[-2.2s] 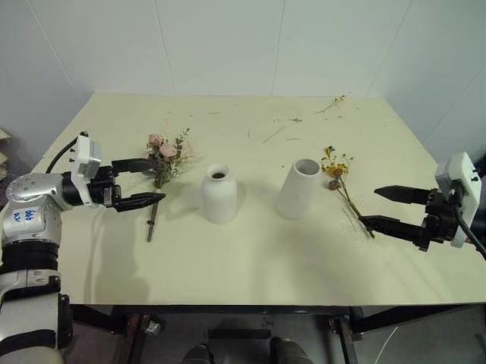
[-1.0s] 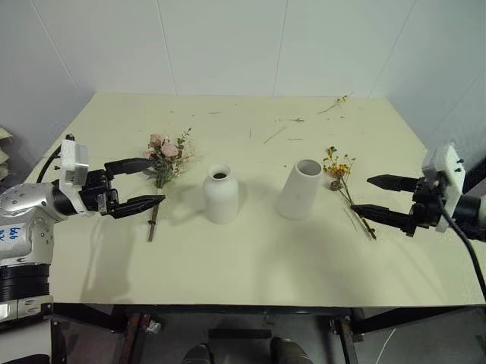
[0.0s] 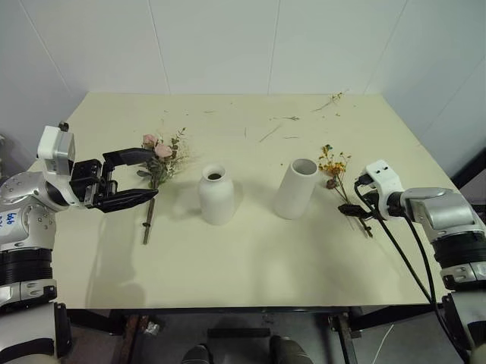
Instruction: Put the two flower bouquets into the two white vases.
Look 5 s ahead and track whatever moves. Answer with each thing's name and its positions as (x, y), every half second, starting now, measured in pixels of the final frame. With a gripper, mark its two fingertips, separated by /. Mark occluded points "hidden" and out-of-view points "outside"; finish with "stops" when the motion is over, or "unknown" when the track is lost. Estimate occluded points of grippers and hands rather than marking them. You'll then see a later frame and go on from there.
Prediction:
yellow flower bouquet: (339, 180) (339, 180) (339, 180) (346, 168) (346, 104) (309, 36) (294, 69) (286, 101) (285, 110) stops
left gripper: (155, 154)/(159, 191) (160, 142)/(161, 180) (167, 137)/(169, 176) (175, 138)/(176, 175) (184, 140)/(185, 175) (192, 140)/(193, 173) (191, 142)/(192, 176) (191, 143)/(192, 177) (194, 143)/(195, 177) (186, 134)/(195, 165) (170, 158)/(187, 176)
right gripper: (360, 197)/(338, 208) (359, 197)/(338, 207) (353, 201)/(338, 208) (355, 194)/(347, 199) (350, 141)/(344, 146) (308, 86)/(302, 89) (299, 111)/(289, 116) (303, 133)/(286, 143) (324, 136)/(293, 159) (327, 147)/(305, 179) (322, 168)/(318, 206)

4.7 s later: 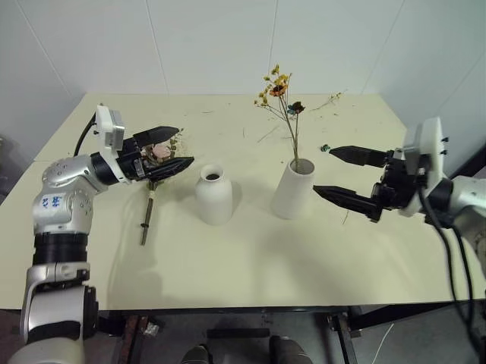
pink rose bouquet: (162, 168) (162, 168) (162, 168) (162, 168) (157, 122) (146, 46) (163, 27) (181, 32) (193, 40) (206, 48) (219, 61)
left gripper: (180, 130)/(194, 158) (164, 177)/(181, 188) (161, 187)/(176, 196) (158, 197)/(170, 203) (161, 162)/(168, 165) (166, 100)/(172, 102) (188, 89)/(193, 92) (206, 100)/(211, 104) (215, 111)/(219, 115) (224, 121)/(227, 125) (227, 134)/(230, 138)
right gripper: (329, 152)/(312, 187) (318, 179)/(323, 218) (318, 181)/(321, 220) (317, 184)/(319, 221) (318, 184)/(318, 220) (320, 182)/(317, 217) (320, 180)/(315, 216) (332, 166)/(325, 203) (341, 159)/(334, 196) (344, 163)/(337, 199) (345, 165)/(337, 200)

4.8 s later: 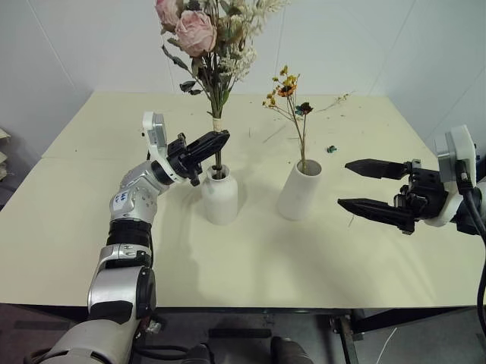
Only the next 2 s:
pink rose bouquet: (216, 58) (224, 67) (232, 83) (242, 118) (243, 121)
left gripper: (226, 130)/(230, 134) (227, 139)/(231, 143) (226, 145)/(231, 152) (217, 140)/(227, 159) (191, 126)/(200, 155)
right gripper: (345, 165)/(337, 201) (345, 164)/(337, 200) (345, 164)/(336, 199) (345, 165)/(336, 200) (347, 177)/(339, 210)

